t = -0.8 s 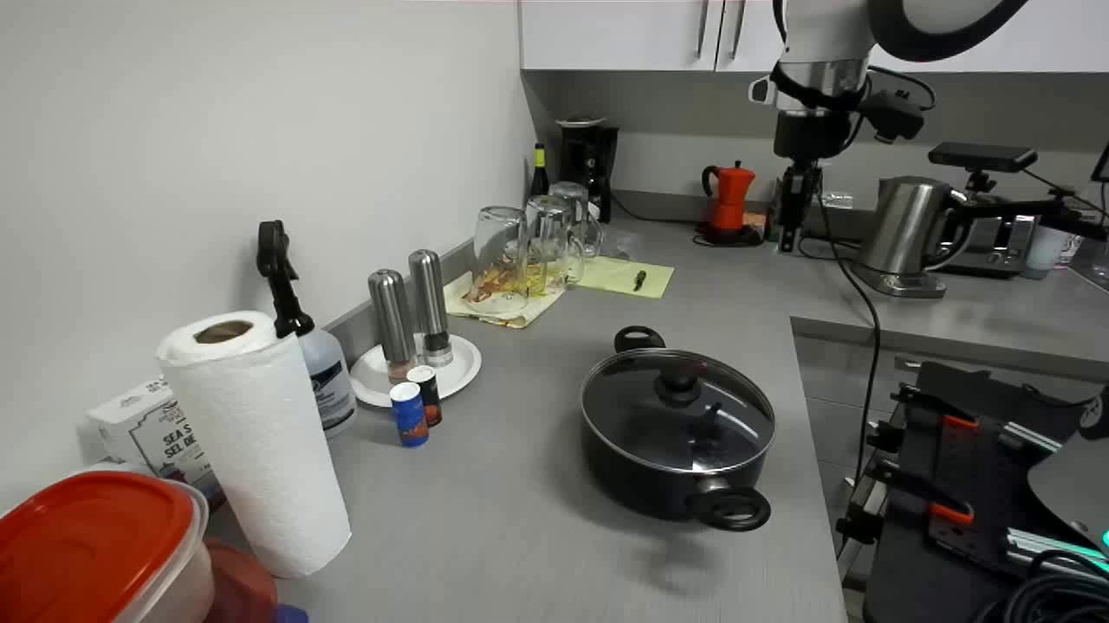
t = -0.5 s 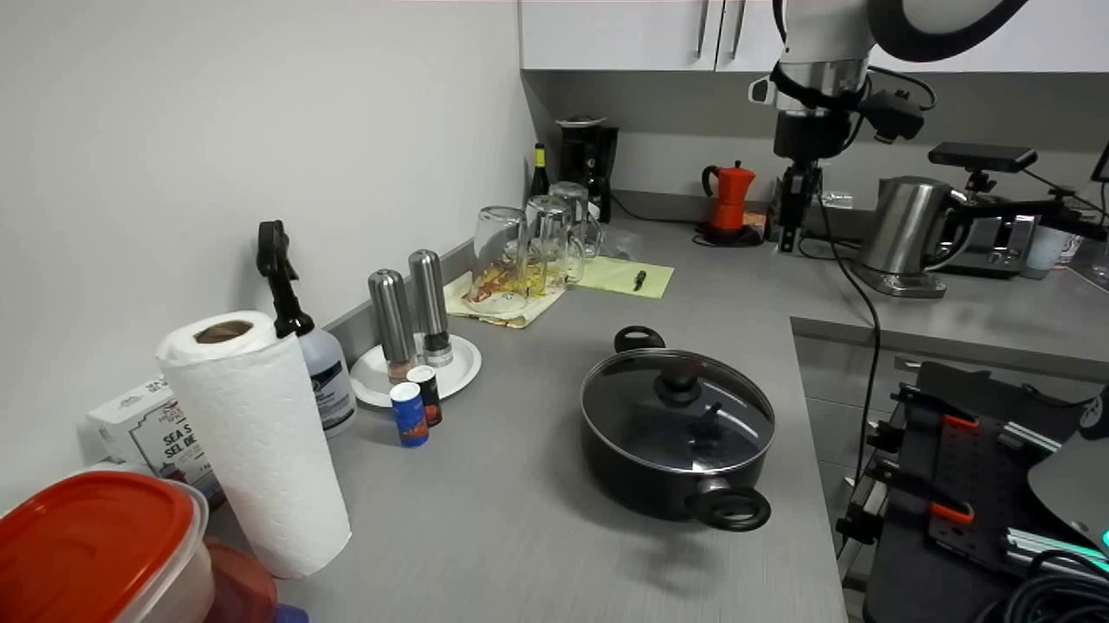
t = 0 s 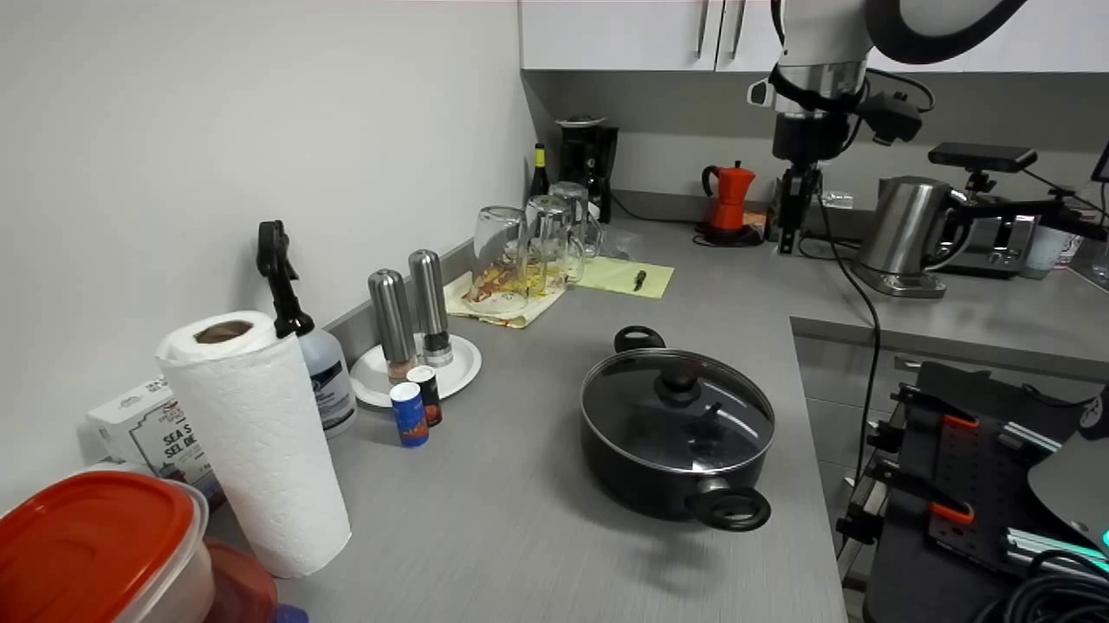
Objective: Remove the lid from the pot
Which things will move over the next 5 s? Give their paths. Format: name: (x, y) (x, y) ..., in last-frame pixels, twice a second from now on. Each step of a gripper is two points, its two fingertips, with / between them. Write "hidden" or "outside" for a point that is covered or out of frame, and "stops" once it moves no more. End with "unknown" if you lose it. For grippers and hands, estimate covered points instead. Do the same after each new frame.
glass pot lid with black knob: (677, 408) (677, 408) (677, 408) (677, 408) (677, 408) (677, 408) (677, 408) (677, 408) (674, 397) (670, 386) (668, 369)
gripper: (794, 230)/(785, 254) (776, 243)/(769, 268) (735, 264)/(734, 292) (701, 292)/(707, 322) (689, 319)/(699, 350) (683, 342)/(694, 375) (676, 353)/(687, 387) (675, 359)/(686, 393) (674, 371)/(680, 390) (673, 369)/(678, 387) (667, 333)/(670, 350)

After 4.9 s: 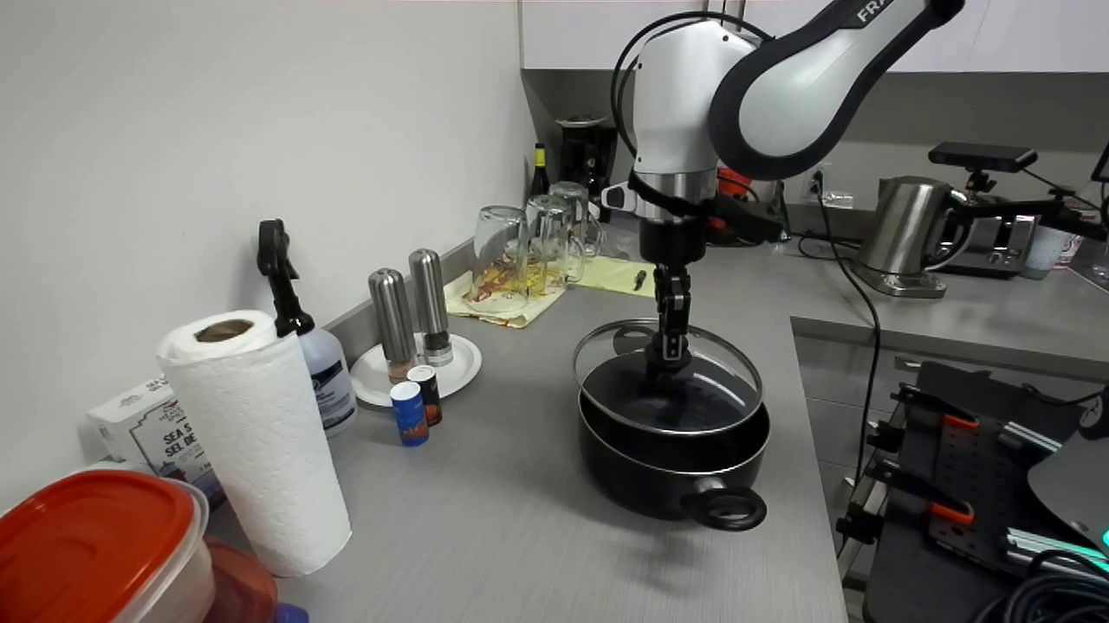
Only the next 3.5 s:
glass pot lid with black knob: (667, 376) (675, 330) (688, 325) (702, 324) (716, 322) (705, 331) (695, 339) (686, 346)
gripper: (667, 339)/(671, 356) (677, 300)/(675, 313) (701, 274)/(694, 283) (726, 266)/(714, 272) (725, 300)/(710, 304) (705, 323)/(690, 328) (697, 327)/(683, 333) (698, 326)/(681, 333)

